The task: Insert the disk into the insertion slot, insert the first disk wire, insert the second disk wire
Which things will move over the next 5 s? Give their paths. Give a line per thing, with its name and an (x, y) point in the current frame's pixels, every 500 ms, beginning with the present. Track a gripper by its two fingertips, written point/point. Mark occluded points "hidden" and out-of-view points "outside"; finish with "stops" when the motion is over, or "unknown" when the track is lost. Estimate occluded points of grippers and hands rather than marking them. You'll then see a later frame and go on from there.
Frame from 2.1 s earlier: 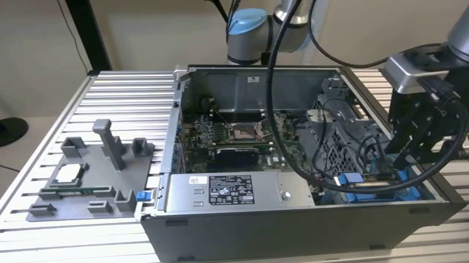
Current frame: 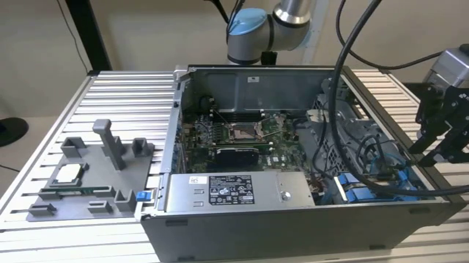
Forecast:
gripper: (408, 132)/(441, 176) (406, 131)/(439, 176) (404, 126)/(434, 172) (410, 131)/(440, 180) (410, 132)/(439, 181) (409, 130)/(435, 180) (408, 131)/(433, 181) (407, 131)/(431, 181) (408, 132)/(430, 183) (409, 135)/(432, 186) (412, 163)/(412, 163)

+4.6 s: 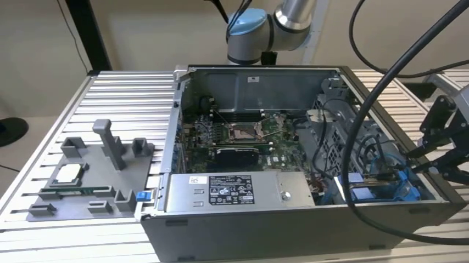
black disk cable with connector: (383, 159) (383, 159) (383, 159) (383, 159) (382, 159) (381, 158) (380, 157) (377, 157) (375, 157) (373, 158) (371, 159)
gripper: (409, 135)/(432, 186) (412, 163)/(412, 163) (412, 163)/(412, 163) (414, 160)/(414, 160) (413, 157)/(413, 157) (410, 155)/(410, 155) (407, 154)/(407, 154) (400, 151)/(400, 151) (393, 151)/(393, 151) (388, 156)/(388, 156) (383, 162)/(383, 162)

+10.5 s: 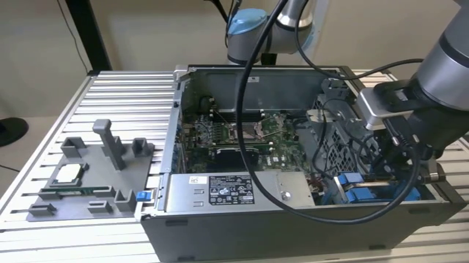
gripper: (377, 167)/(377, 167) (377, 167)/(377, 167) (378, 168)/(378, 168) (378, 169)/(378, 169) (377, 170)/(377, 170) (376, 172)/(376, 172) (375, 174)/(375, 174) (369, 145)/(392, 193) (376, 136)/(401, 184) (382, 125)/(410, 175) (389, 115)/(419, 166)

